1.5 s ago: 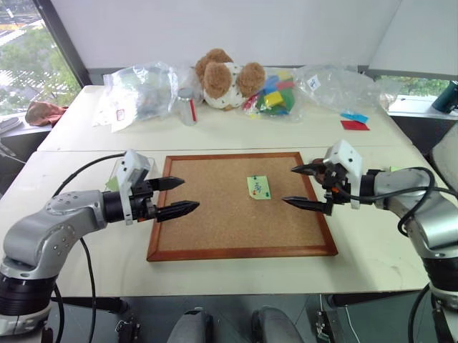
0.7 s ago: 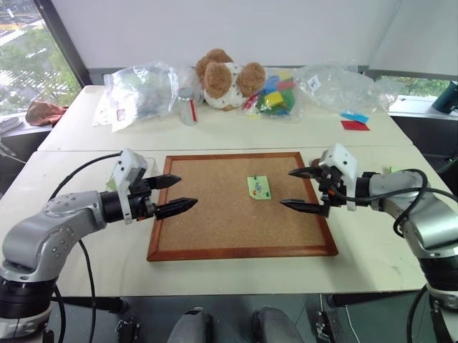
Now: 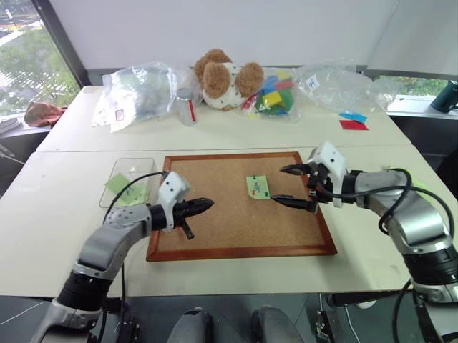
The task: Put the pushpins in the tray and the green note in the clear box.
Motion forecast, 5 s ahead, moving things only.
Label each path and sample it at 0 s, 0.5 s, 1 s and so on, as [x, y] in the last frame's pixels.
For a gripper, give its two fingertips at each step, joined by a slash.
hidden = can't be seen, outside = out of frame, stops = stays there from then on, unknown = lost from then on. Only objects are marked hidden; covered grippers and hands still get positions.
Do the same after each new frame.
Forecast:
dark green pushpin: [255, 178] [254, 178] [253, 178] [253, 178] [284, 139] [324, 165] [319, 167] hidden hidden [318, 168] hidden
green pushpin: [267, 194] [267, 194] [267, 194] [267, 194] [267, 194] [267, 194] [267, 194] [267, 194] [266, 194] [265, 194] [268, 182]
right gripper: [279, 169]/[270, 197] [268, 172]/[262, 190] [258, 174]/[255, 183] [251, 176]/[250, 179] [282, 138]/[282, 141] [323, 164]/[323, 166] [322, 161]/[313, 166] [315, 166]/[294, 176] [275, 182]/[264, 195] [263, 190]/[259, 196] [264, 181]/[264, 183]

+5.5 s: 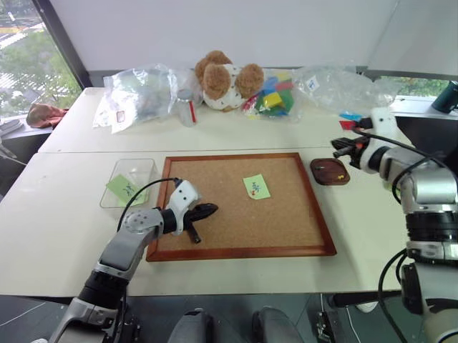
green pushpin: [334, 144] [333, 167] [328, 171] [328, 171] [328, 171] [328, 171] hidden hidden hidden hidden hidden
red pushpin: [253, 193] [253, 193] [253, 193] [253, 193] [253, 193] [253, 193] [259, 168] [257, 174] [245, 174] hidden hidden
green paper note: [255, 186] [255, 186] [255, 186] [255, 186] [255, 186] [255, 186] [260, 160] [258, 165] [245, 164] [238, 165] [235, 167]
left gripper: [218, 206]/[218, 208] [218, 206]/[218, 208] [217, 206]/[218, 208] [218, 206]/[219, 208] [218, 206]/[218, 208] [217, 206]/[218, 208] [218, 206]/[218, 208] [231, 164]/[226, 167] [248, 147]/[238, 156] [253, 156]/[245, 163] [249, 163]/[247, 165]
right gripper: [331, 141]/[331, 144] [331, 166]/[331, 168] [341, 155]/[316, 163] [268, 168]/[253, 186] [255, 184]/[248, 194] [251, 191]/[250, 193] [257, 166]/[256, 169] [255, 173]/[255, 175] [243, 173]/[243, 175] [238, 174]/[238, 176] [235, 171]/[235, 174]

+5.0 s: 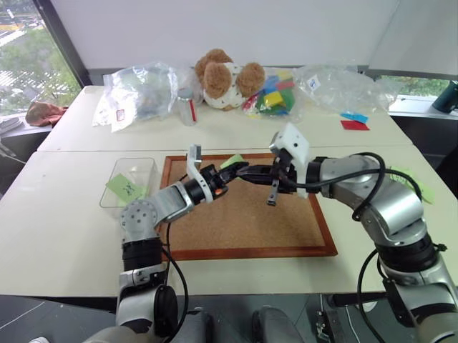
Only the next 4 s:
green paper note: [235, 167] [234, 169] [230, 164] [227, 162] [224, 161] [216, 155] [132, 145] [130, 189] [130, 191]
left gripper: [249, 163]/[247, 165] [239, 160]/[238, 163] [235, 154]/[234, 157] [232, 151]/[231, 154] [229, 150]/[227, 153] [221, 143]/[220, 146] [137, 134]/[137, 138] [131, 170]/[130, 174] [140, 158]/[111, 152]
right gripper: [235, 171]/[235, 174] [248, 159]/[248, 161] [311, 142]/[311, 144] [324, 145]/[317, 151] [326, 142]/[311, 153] [307, 141]/[290, 164] [259, 162]/[257, 196] [251, 169]/[251, 204] [255, 169]/[253, 204]

